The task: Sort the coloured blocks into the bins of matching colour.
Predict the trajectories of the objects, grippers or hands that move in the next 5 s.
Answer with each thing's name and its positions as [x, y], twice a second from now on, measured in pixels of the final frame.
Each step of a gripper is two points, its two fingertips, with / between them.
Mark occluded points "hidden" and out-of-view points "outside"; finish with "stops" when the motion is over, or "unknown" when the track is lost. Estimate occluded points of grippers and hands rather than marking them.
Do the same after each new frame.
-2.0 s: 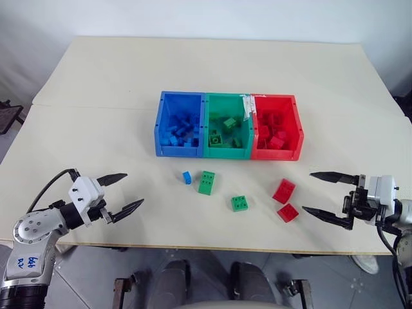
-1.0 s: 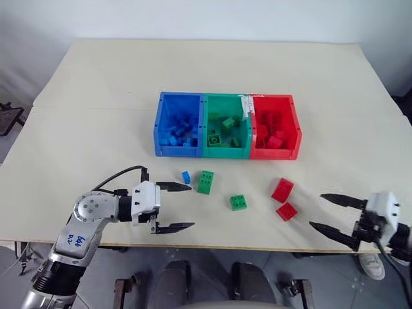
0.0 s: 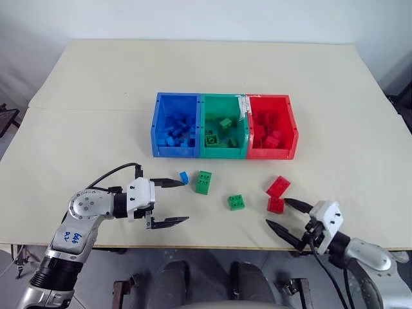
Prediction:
small red block: [276, 205] [275, 200] [282, 170] [277, 111] [267, 121] [253, 119] [257, 120] [258, 120] [258, 120] [259, 120] [256, 119]
long red block: [278, 187] [271, 180] [270, 179] [271, 178] [274, 178] [263, 174] [267, 175] [267, 153] [268, 125] [266, 126] [263, 126]
small green block: [236, 202] [235, 201] [234, 201] [234, 201] [236, 201] [228, 198] stops
long green block: [203, 182] [202, 182] [201, 182] [200, 182] [203, 182] [194, 180] stops
small blue block: [184, 178] [183, 177] [182, 177] [180, 178] [183, 177] [176, 177] stops
left gripper: [185, 184]/[189, 218] [185, 182]/[189, 216] [183, 182]/[188, 214] [180, 175]/[189, 207] [188, 170]/[196, 203] [188, 172]/[195, 204] [178, 175]/[189, 209] [179, 174]/[189, 207] [180, 173]/[190, 205] [178, 173]/[188, 204] [154, 175]/[167, 203]
right gripper: [283, 199]/[265, 220] [273, 185]/[260, 204] [278, 163]/[267, 175] [281, 106]/[269, 117] [317, 138]/[301, 164] [323, 164]/[310, 192] [269, 160]/[269, 186] [267, 141]/[263, 162] [271, 116]/[263, 131] [274, 102]/[263, 129] [312, 164]/[306, 191]

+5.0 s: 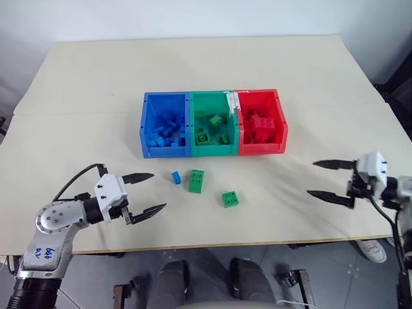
small green block: [230, 199] [229, 198] [228, 183] [225, 164] [209, 127] [206, 127] [208, 128] [209, 129] [208, 128] [210, 129] [212, 129]
long green block: [196, 182] [196, 181] [195, 181] [192, 182] [192, 182] [192, 181] [194, 180] [195, 180] [195, 172] [200, 151] [205, 129]
small blue block: [176, 178] [176, 177] [175, 178] [173, 178] [172, 178] [172, 178] [174, 177] [174, 177] [171, 179] [169, 180] [167, 182]
left gripper: [154, 175]/[167, 203] [156, 176]/[168, 206] [156, 179]/[168, 209] [151, 181]/[164, 211] [146, 179]/[162, 207] [134, 178]/[151, 204] [130, 176]/[148, 203] [168, 168]/[185, 193] [192, 159]/[211, 175] [193, 145]/[207, 160] [194, 131]/[203, 144]
right gripper: [312, 164]/[306, 191] [268, 172]/[271, 203] [241, 165]/[242, 189] [223, 156]/[221, 172] [214, 99]/[206, 120] [263, 137]/[259, 167] [280, 157]/[276, 188] [283, 166]/[278, 197] [283, 170]/[278, 200] stops

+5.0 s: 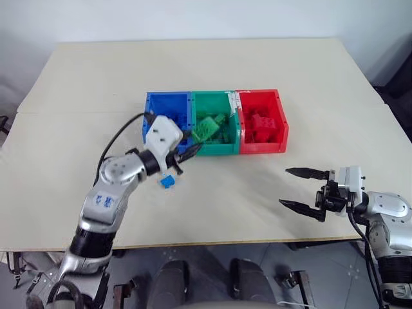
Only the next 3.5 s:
long green block: [205, 129] [212, 116] [214, 121] [216, 127] stops
small blue block: [167, 182] [168, 181] [167, 182] [165, 182] [164, 183] [162, 183] [158, 138] [162, 127]
left gripper: [194, 131]/[203, 144] [172, 134]/[184, 150] [139, 158]/[155, 179] [106, 182]/[125, 207] [136, 171]/[152, 198] [162, 171]/[172, 189] [160, 131]/[169, 141] [159, 105]/[174, 121]
right gripper: [285, 170]/[279, 200] [283, 165]/[276, 196] [280, 160]/[273, 192] [277, 154]/[270, 188] [275, 156]/[271, 189] [271, 157]/[268, 190] stops

